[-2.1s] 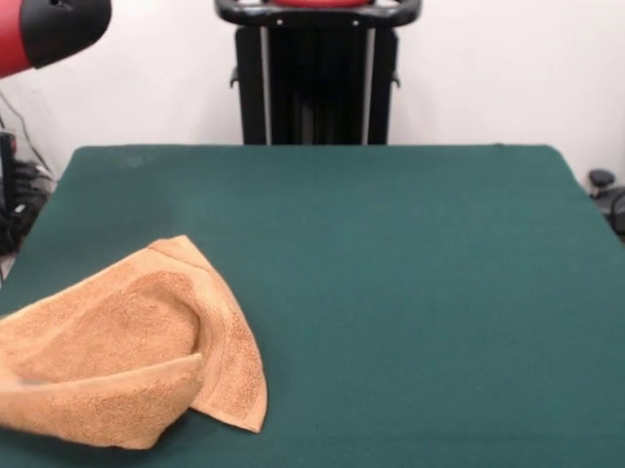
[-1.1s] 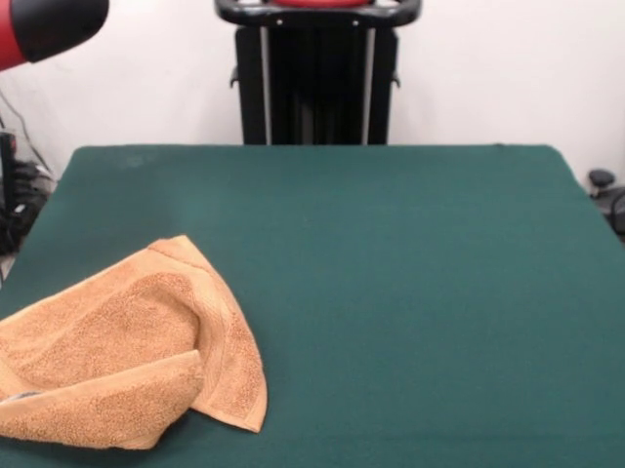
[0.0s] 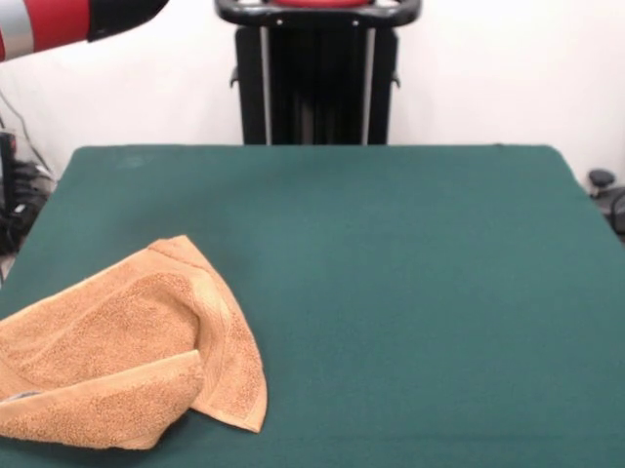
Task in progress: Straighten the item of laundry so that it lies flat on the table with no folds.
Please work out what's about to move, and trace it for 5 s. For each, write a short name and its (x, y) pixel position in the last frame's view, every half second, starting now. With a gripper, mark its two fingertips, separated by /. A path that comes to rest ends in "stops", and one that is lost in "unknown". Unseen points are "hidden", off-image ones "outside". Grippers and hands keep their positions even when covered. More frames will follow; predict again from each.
gripper: outside outside outside (48, 439)/outside (98, 440)/outside (148, 444)/outside (193, 430)/outside (210, 407)/(171, 455) (240, 392)/(202, 439) (270, 351)/(242, 391) (265, 338)/(265, 338)

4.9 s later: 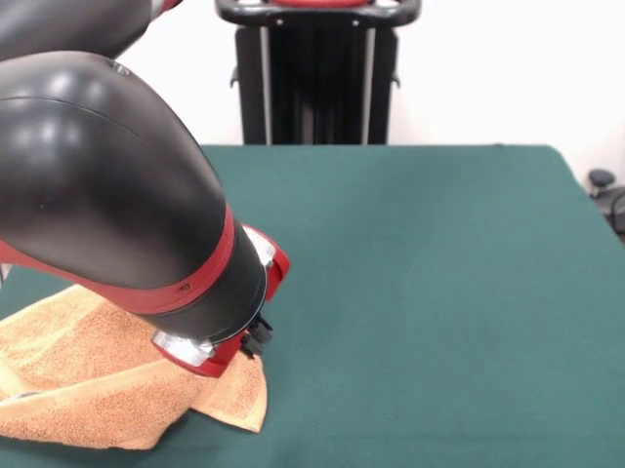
gripper: (265, 339)/(265, 339) (262, 339)/(262, 339) (234, 365)/(234, 365) (217, 364)/(217, 364) (232, 368)/(232, 368) (247, 383)/(247, 383) (238, 379)/(238, 379) (239, 379)/(239, 379) (238, 380)/(238, 380) (239, 381)/(239, 381) (242, 391)/(242, 391)

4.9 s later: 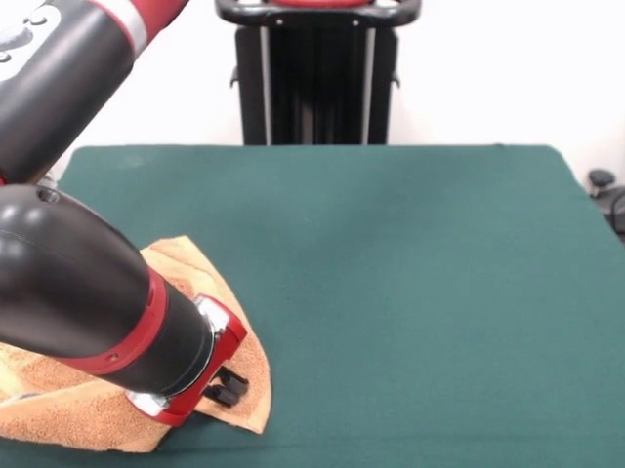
orange towel: (131, 355) (135, 361) (139, 366) (144, 370) (152, 375) (172, 391) (189, 401) (200, 407) stops
gripper: (242, 389)/(242, 389) (249, 402)/(249, 402) (255, 413)/(255, 413) (261, 419)/(261, 419) (274, 425)/(274, 425) (297, 461)/(297, 461) outside outside (326, 450)/(326, 450) (277, 436)/(277, 436) (246, 414)/(246, 414)

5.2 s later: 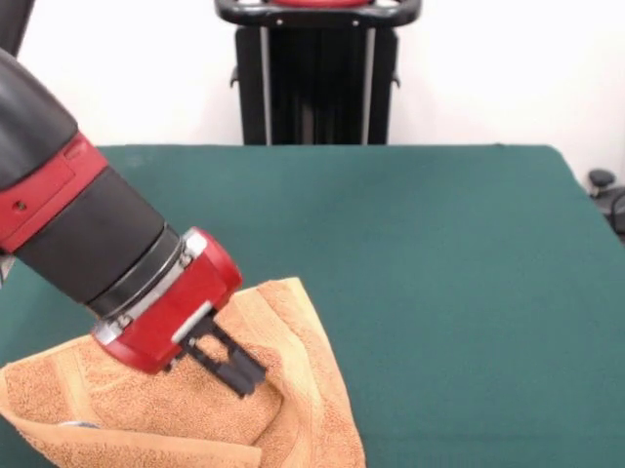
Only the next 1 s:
gripper: (254, 387)/(254, 387) (258, 287)/(258, 287) (154, 283)/(154, 283)

